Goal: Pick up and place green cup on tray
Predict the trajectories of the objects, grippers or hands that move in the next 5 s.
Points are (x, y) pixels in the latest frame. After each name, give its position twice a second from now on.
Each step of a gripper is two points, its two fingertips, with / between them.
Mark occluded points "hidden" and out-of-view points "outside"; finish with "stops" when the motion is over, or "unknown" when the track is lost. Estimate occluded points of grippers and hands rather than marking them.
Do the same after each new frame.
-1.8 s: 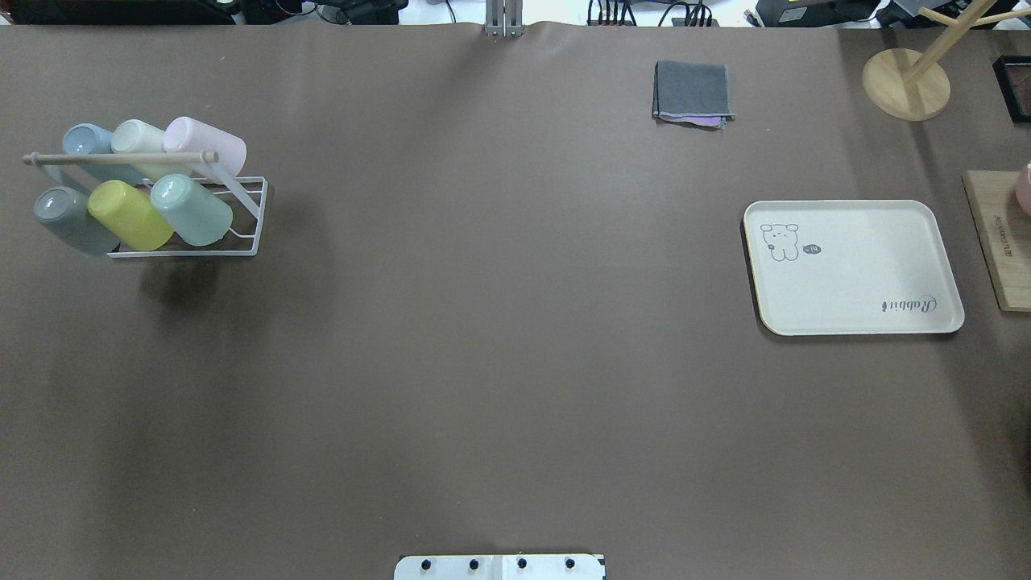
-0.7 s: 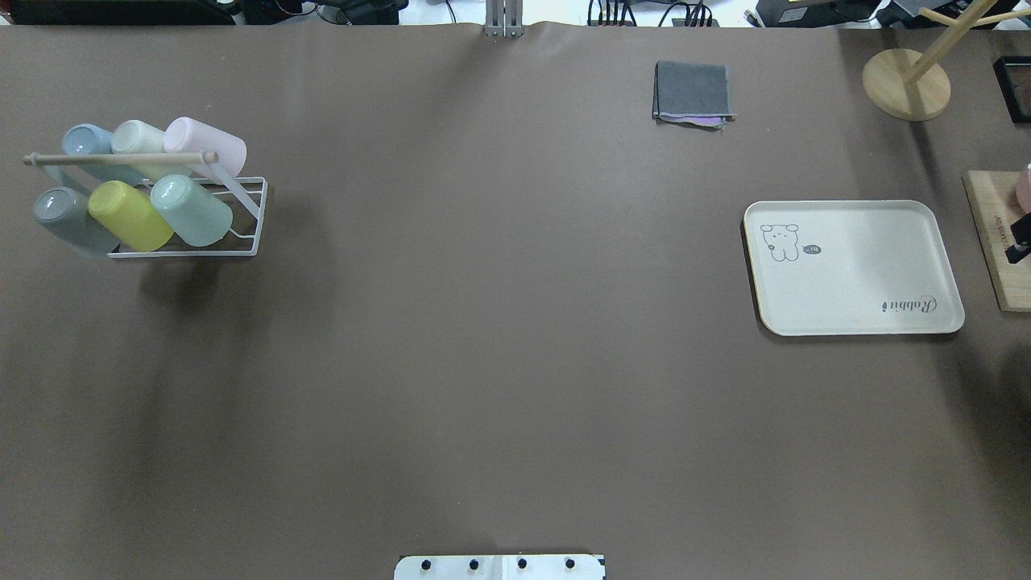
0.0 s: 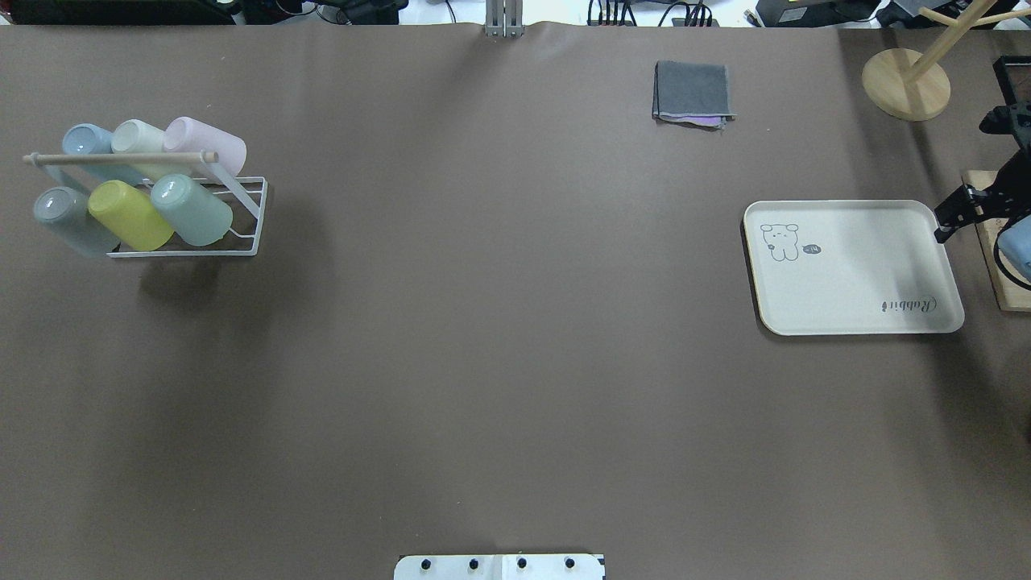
white rabbit tray: (852, 267) (852, 267) (852, 267) (852, 267) (852, 267) (852, 267) (852, 264) (852, 261) (851, 251) (824, 245) (774, 243)
robot's left gripper: outside outside outside/(53, 145) (145, 156)/(176, 232) (214, 199)/(206, 275) (202, 219)/(164, 275) (203, 221)/(144, 258) (217, 236)/(155, 264) (218, 239)/(155, 265) (216, 236)/(153, 262) (221, 213)/(159, 238)
robot's right gripper: (939, 240)/(998, 241) (925, 251)/(978, 252) (932, 259)/(973, 260) (936, 264)/(973, 265) (943, 268)/(964, 269) (942, 270)/(961, 270) (942, 273)/(955, 273) (943, 271)/(947, 271) (944, 264)/(948, 264) (955, 241)/(958, 242) (937, 225)/(939, 225)

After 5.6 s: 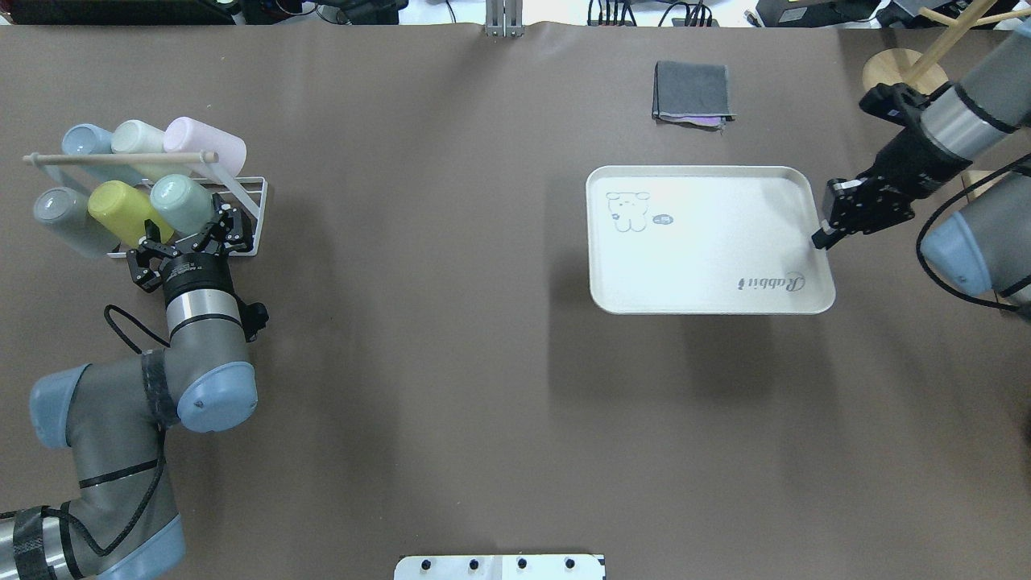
green cup: (188, 208) (181, 205) (189, 193) (151, 164) (106, 129) (147, 109) (243, 131) (341, 172) (439, 214) (464, 252) (472, 279)
white rabbit tray: (710, 240) (598, 273) (521, 295) (484, 299) (460, 312) (447, 324) stops
robot's left gripper: (215, 198)/(153, 222) (212, 194)/(154, 216) (218, 185)/(169, 198) (181, 159)/(128, 172) (134, 121)/(79, 136) (163, 87)/(129, 113) (246, 100)/(246, 145) (342, 138)/(364, 188) (437, 190)/(460, 235) (453, 241)/(475, 283) (463, 266)/(486, 306)
robot's right gripper: (816, 244)/(818, 245) (697, 270)/(700, 270) (628, 297)/(631, 297) (591, 307)/(594, 307) (567, 320)/(570, 320) (551, 329)/(557, 330) (553, 302)/(599, 308) (666, 248)/(715, 246) (778, 216)/(823, 205) (886, 168)/(947, 166) (985, 199)/outside

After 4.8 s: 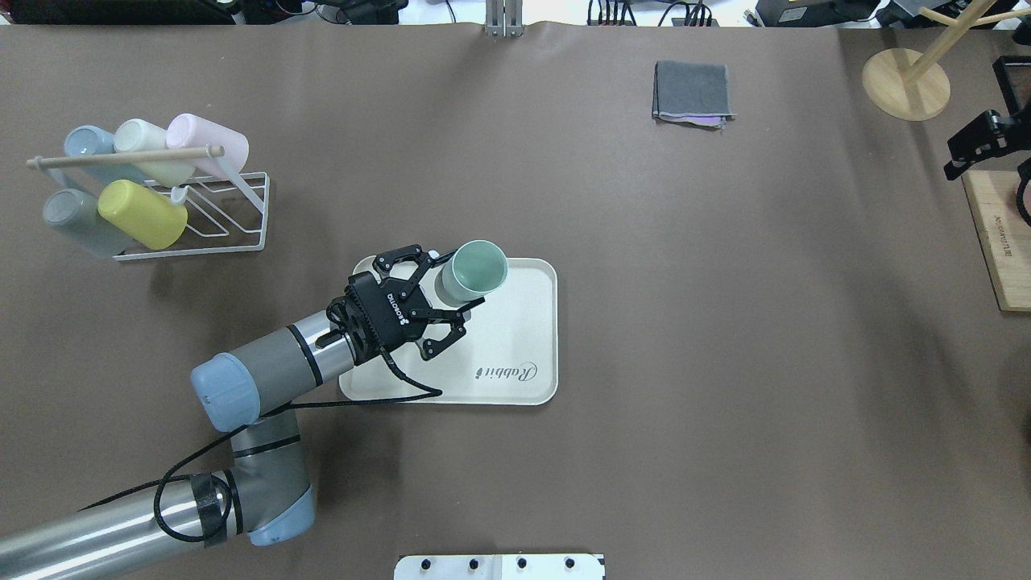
green cup: (470, 274) (474, 287) (474, 297) (474, 302) (478, 303) (484, 304) (484, 304) (482, 304) (481, 309) stops
robot's left gripper: (459, 256)/(481, 298) (461, 272)/(485, 311) (462, 286)/(486, 322) (461, 293)/(485, 327) (465, 294)/(489, 327) (472, 294)/(496, 328) (471, 295)/(495, 330) (470, 294)/(494, 332) (469, 296)/(495, 339) (469, 297)/(495, 341) (466, 285)/(497, 336)
robot's right gripper: (949, 177)/(1017, 177) (1020, 231)/outside outside outside outside stops

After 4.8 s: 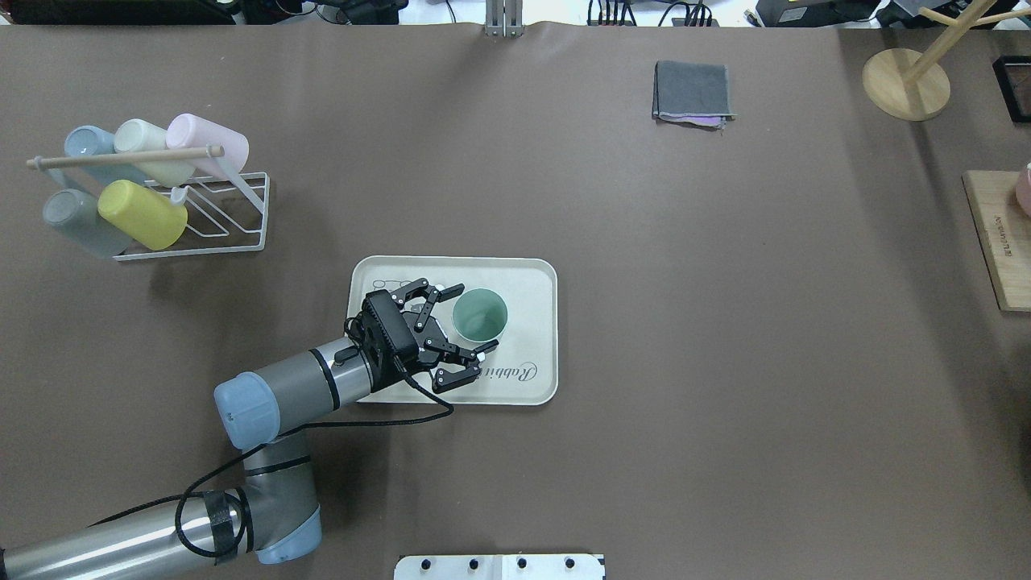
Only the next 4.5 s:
robot's left gripper: (465, 291)/(496, 342) (471, 268)/(505, 320) (465, 188)/(507, 242) (401, 74)/(455, 128) outside/(251, 10) outside outside outside outside outside

